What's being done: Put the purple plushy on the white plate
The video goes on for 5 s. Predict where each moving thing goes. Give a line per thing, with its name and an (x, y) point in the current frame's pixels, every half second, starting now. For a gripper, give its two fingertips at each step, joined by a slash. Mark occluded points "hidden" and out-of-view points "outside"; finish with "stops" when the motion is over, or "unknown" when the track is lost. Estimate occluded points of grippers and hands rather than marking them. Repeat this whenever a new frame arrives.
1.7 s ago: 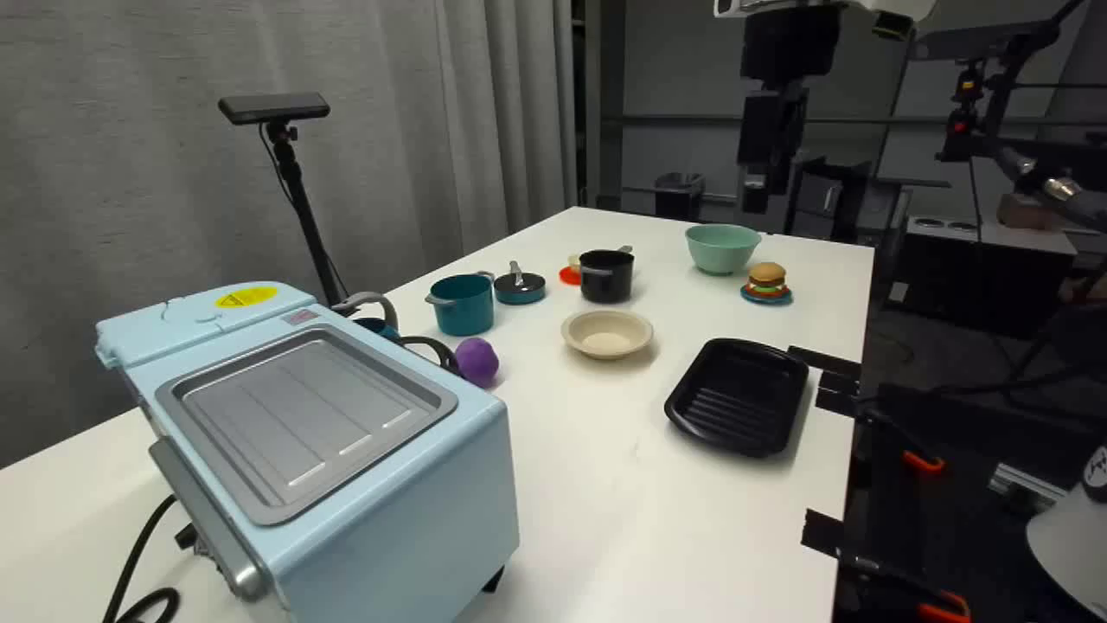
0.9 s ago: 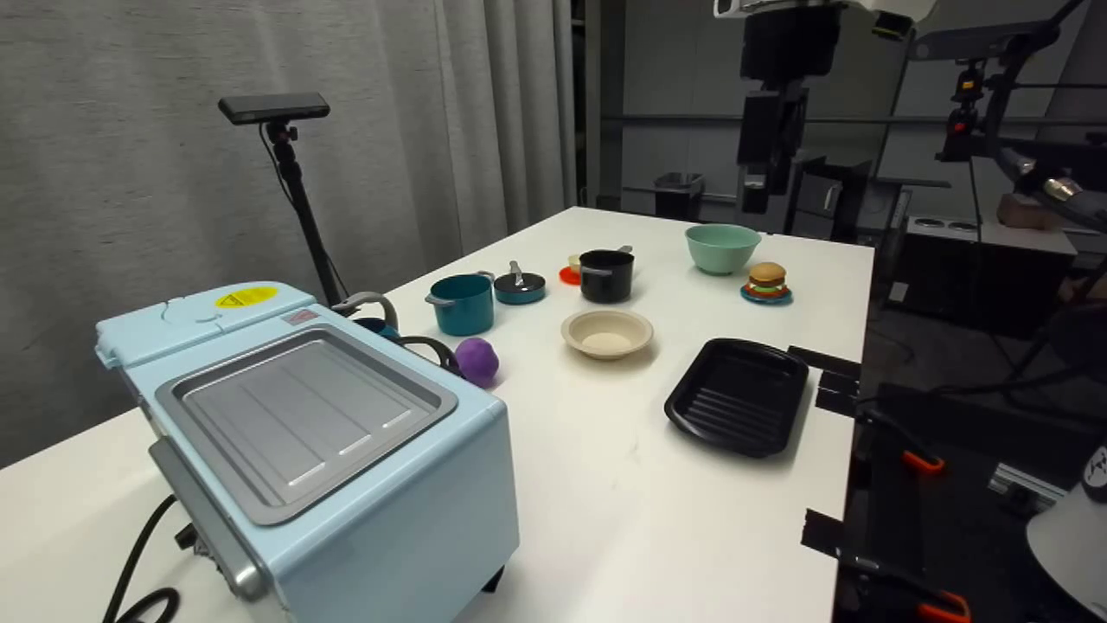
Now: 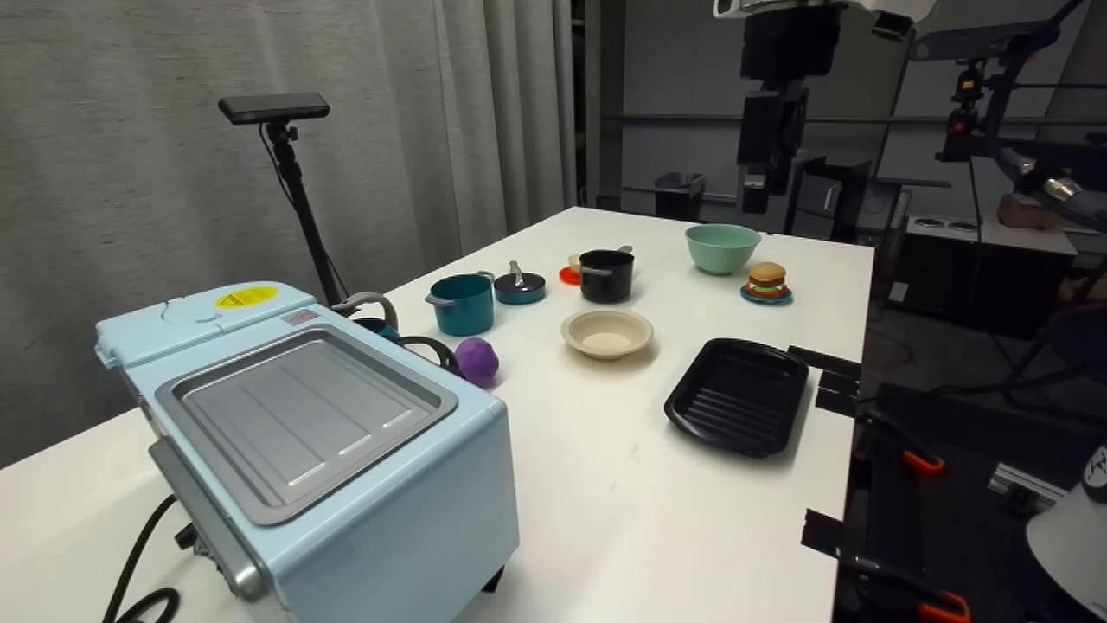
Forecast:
gripper: (774, 192)/(754, 210) (774, 192)/(754, 210) (774, 192)/(754, 210) (774, 192)/(754, 210) (774, 192)/(754, 210) (774, 192)/(754, 210) (774, 192)/(753, 210) (710, 186)/(682, 201) (588, 195)/(551, 208) (529, 218)/(488, 231) (526, 264)/(487, 280)

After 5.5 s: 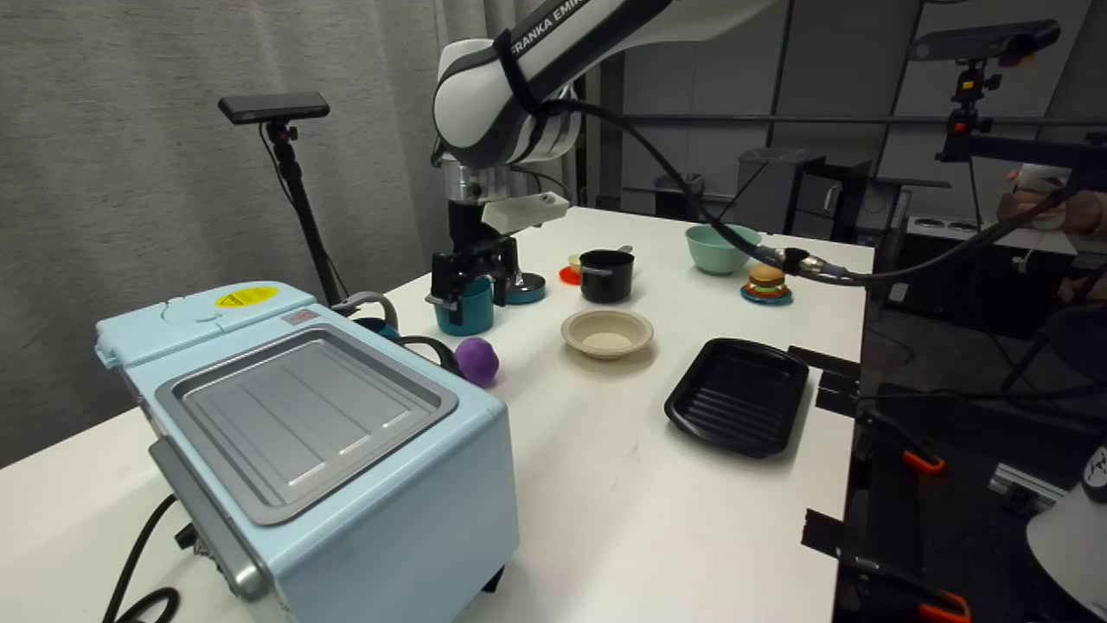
purple plushy: (476, 360) (470, 361) (466, 354) (471, 290) (513, 253) (575, 274) (607, 322) (607, 329) stops
gripper: (500, 303)/(460, 321) (486, 340)/(446, 360) (484, 357)/(456, 370) (468, 292)/(454, 297) (515, 234)/(505, 237) (587, 274)/(577, 278) (613, 322)/(604, 327) (614, 329)/(602, 336) (616, 312)/(582, 327) (607, 274)/(568, 289) (611, 263)/(571, 277)

